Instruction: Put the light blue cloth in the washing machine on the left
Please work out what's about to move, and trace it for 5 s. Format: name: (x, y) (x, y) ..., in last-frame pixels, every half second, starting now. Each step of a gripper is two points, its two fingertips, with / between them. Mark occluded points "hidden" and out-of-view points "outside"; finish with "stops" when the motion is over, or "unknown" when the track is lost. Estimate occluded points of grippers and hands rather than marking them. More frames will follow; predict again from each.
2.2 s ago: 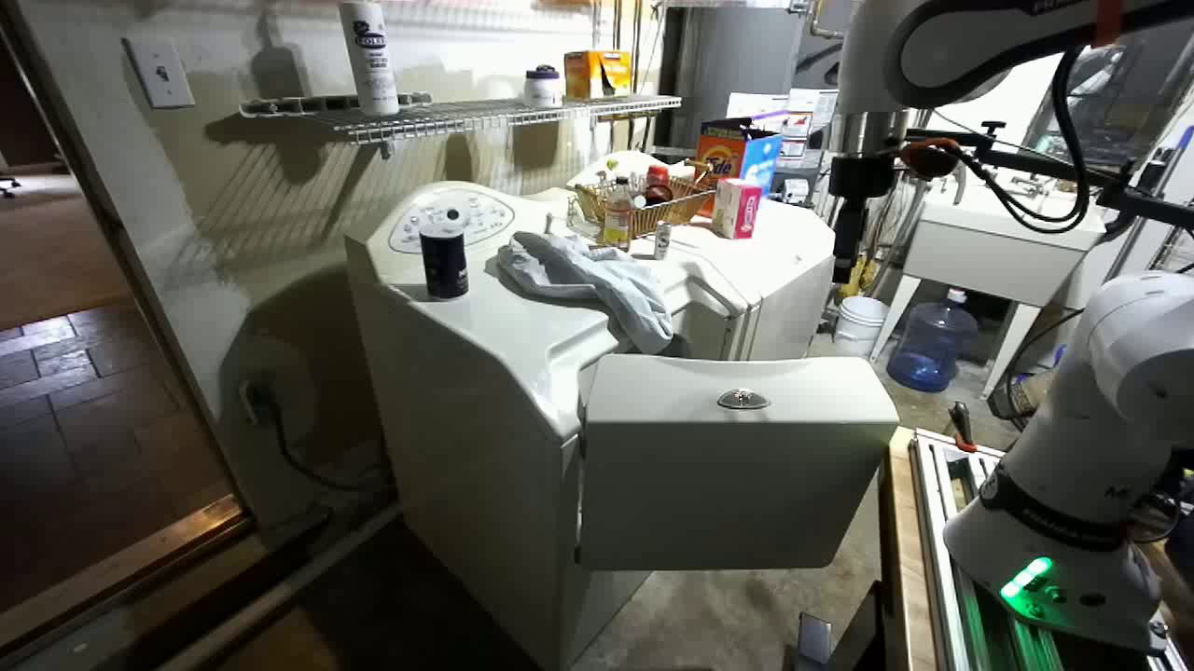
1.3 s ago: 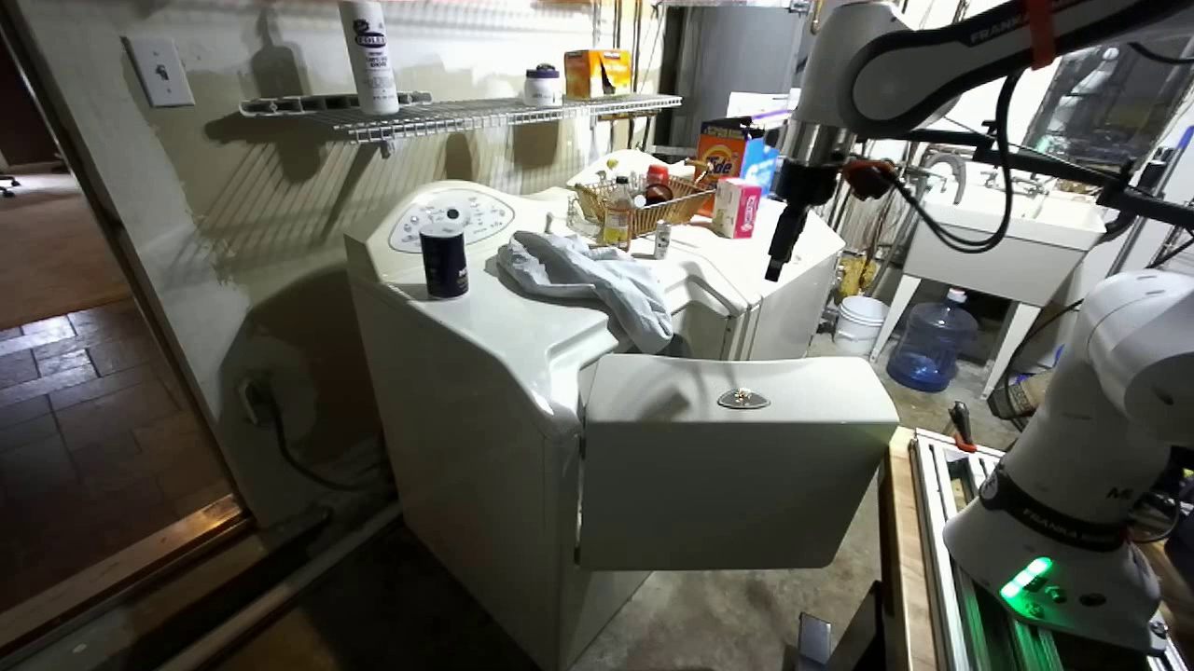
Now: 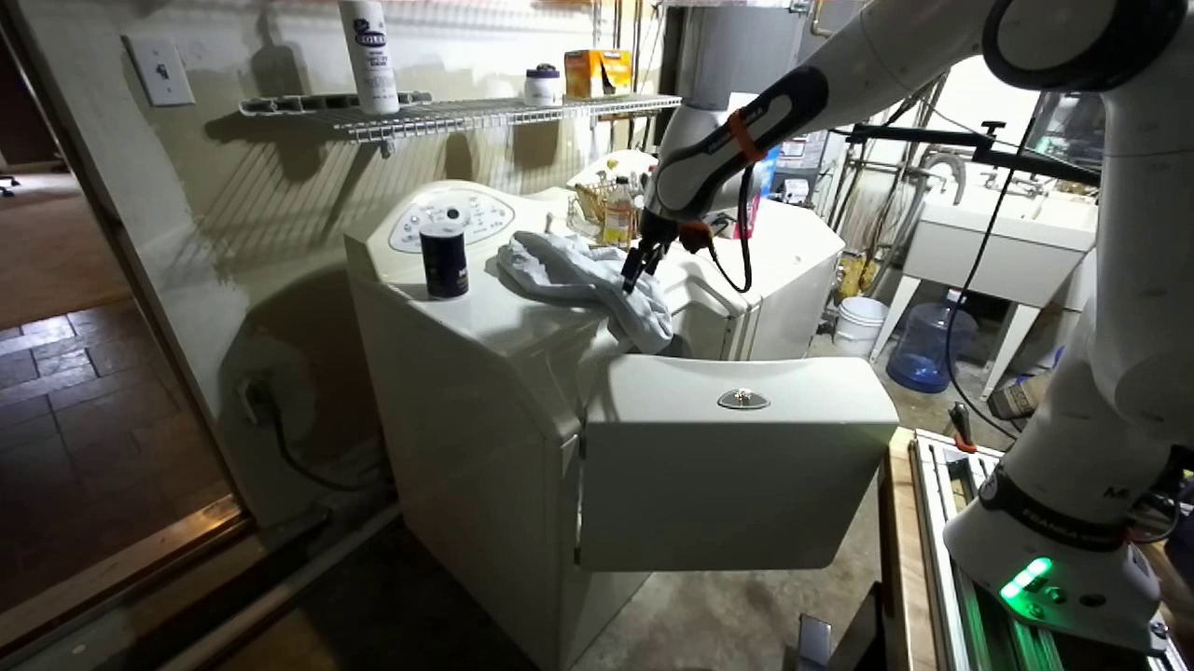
light blue cloth: (590, 281) (590, 281) (590, 281) (590, 281) (590, 284) (591, 286) (591, 265) (590, 233) (598, 213) (580, 265) (577, 277)
gripper: (650, 273)/(629, 289) (640, 272)/(618, 291) (631, 272)/(605, 293) (631, 272)/(605, 296) (623, 280)/(604, 300) (617, 297)/(612, 303) (612, 263)/(610, 265) (611, 167)/(609, 168) (617, 98)/(615, 100) (585, 181)/(583, 182) (570, 224)/(568, 226)

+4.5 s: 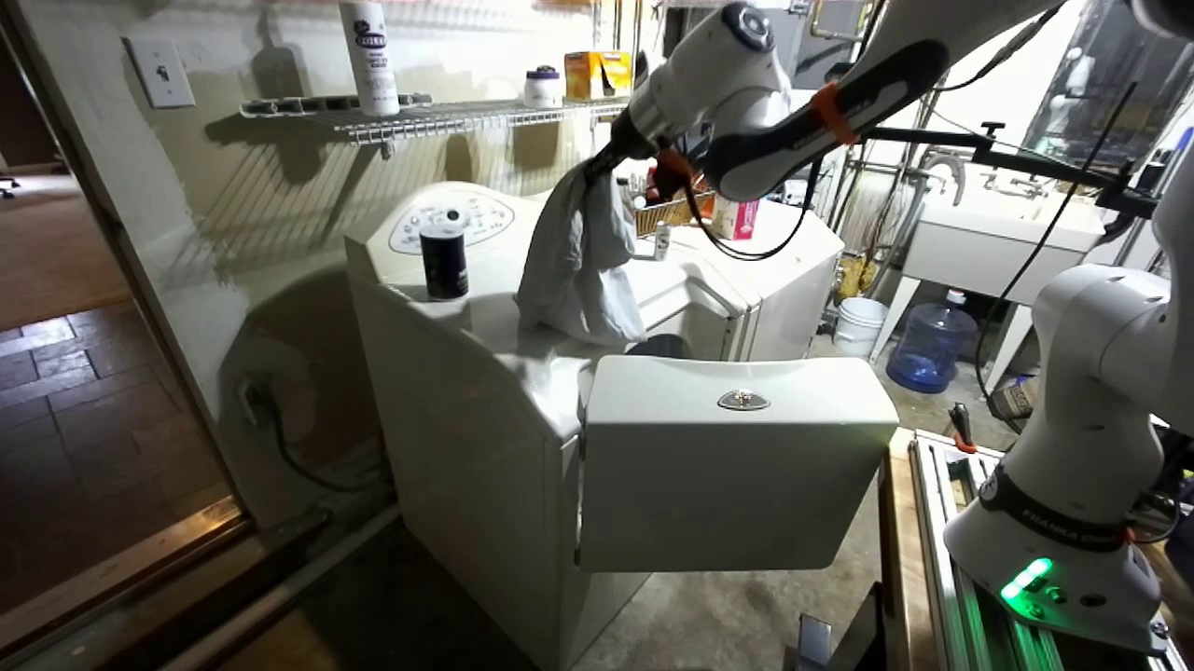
light blue cloth: (580, 265) (577, 277) (574, 289) (572, 300) (574, 305) (576, 307) (576, 308) (574, 315) (564, 316) (541, 318) (557, 307)
gripper: (588, 175)/(586, 177) (570, 223)/(568, 224) (576, 242)/(575, 244) (586, 265)/(585, 267) (587, 286)/(586, 287) (597, 272)/(586, 284) (620, 278)/(597, 293) (621, 297)/(595, 301) (599, 305)/(575, 302) (563, 312)/(553, 309) (534, 283)/(529, 281)

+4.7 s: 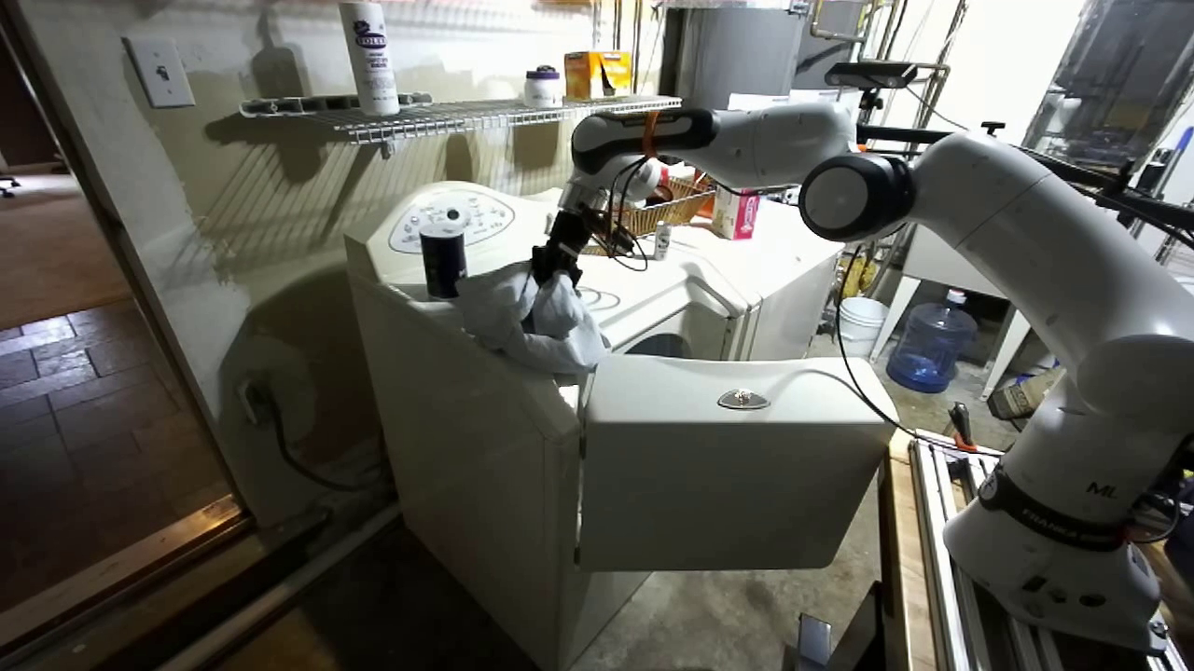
light blue cloth: (532, 319) (570, 301) (609, 284) (651, 276) (707, 305) (738, 322) (742, 349) (742, 388) (738, 399) (735, 404) hidden
gripper: (548, 307)/(542, 304) (537, 265)/(532, 264) (589, 235)/(584, 235) (668, 254)/(664, 255) (739, 293)/(734, 294) (737, 292)/(732, 293) (738, 319)/(733, 321) (735, 359)/(730, 360) (732, 369)/(728, 370) (728, 395)/(724, 396) (718, 413)/(714, 412)

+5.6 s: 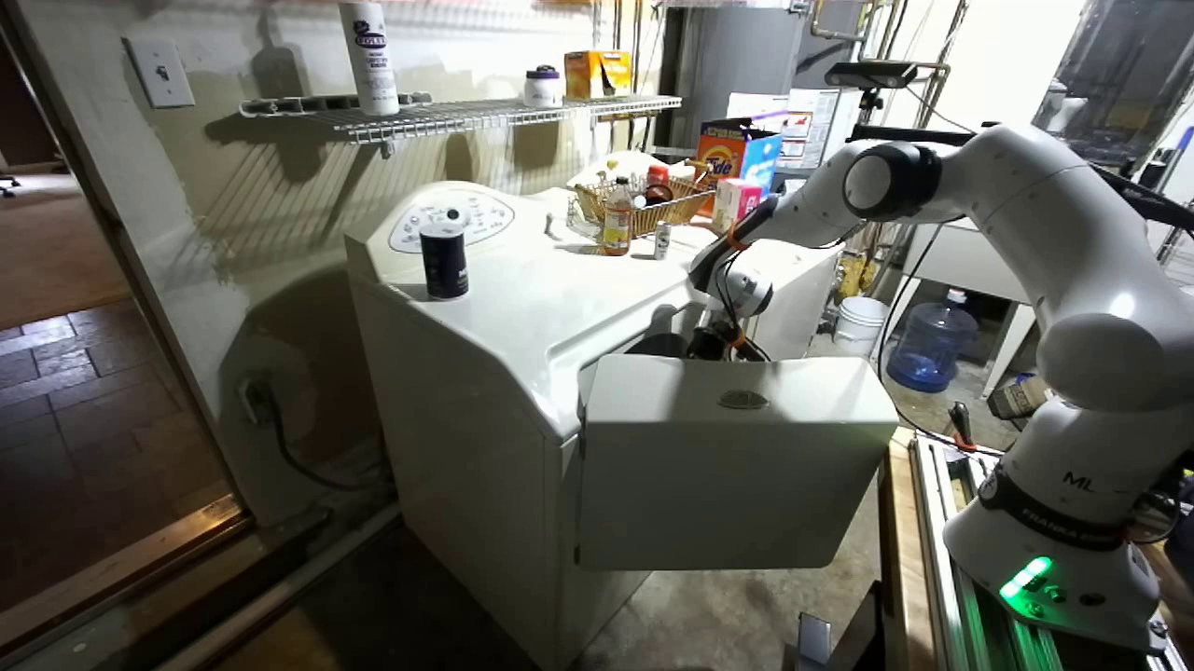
gripper: (686, 413)/(682, 410) (685, 416)/(681, 413) (681, 427)/(677, 424) (656, 421)/(654, 416) (639, 415)/(638, 410) (637, 410)/(636, 406) (637, 410)/(636, 405) (625, 410)/(624, 405) (588, 398)/(588, 393) (563, 394)/(563, 389) (546, 366)/(547, 361)

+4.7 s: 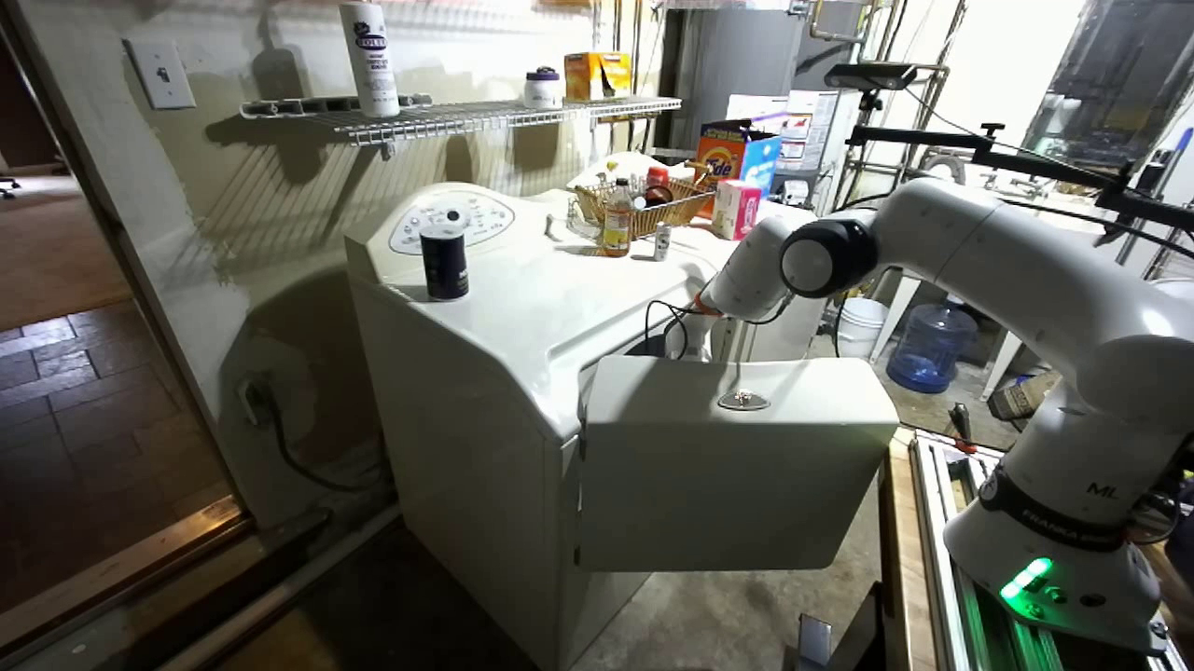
gripper: (554, 383)/(554, 377) (545, 356)/(546, 351) (546, 354)/(547, 349) (546, 353)/(547, 346) (550, 367)/(553, 345) (569, 383)/(565, 358) (612, 370)/(600, 350) (657, 388)/(635, 375) (685, 384)/(657, 383) (701, 367)/(673, 376) (702, 365)/(674, 375)

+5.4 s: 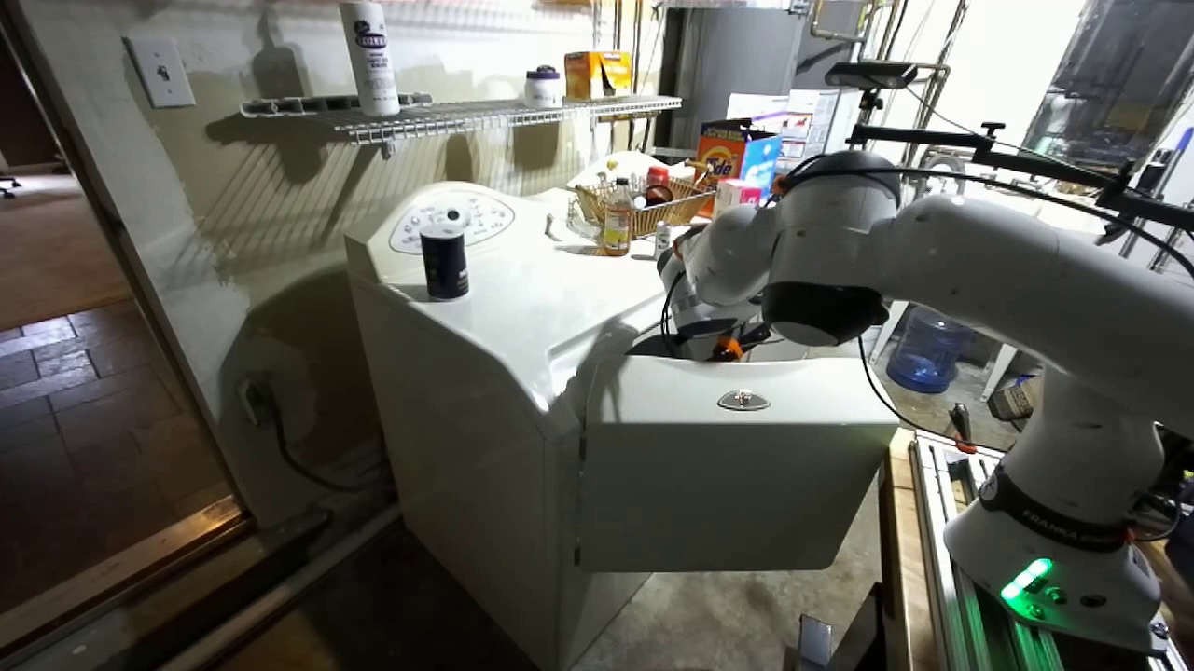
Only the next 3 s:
gripper: (708, 322)/(681, 339) (713, 310)/(693, 338) (700, 298)/(682, 328) (682, 277)/(666, 310) (688, 303)/(675, 333) (681, 295)/(661, 308) (670, 270)/(639, 275)

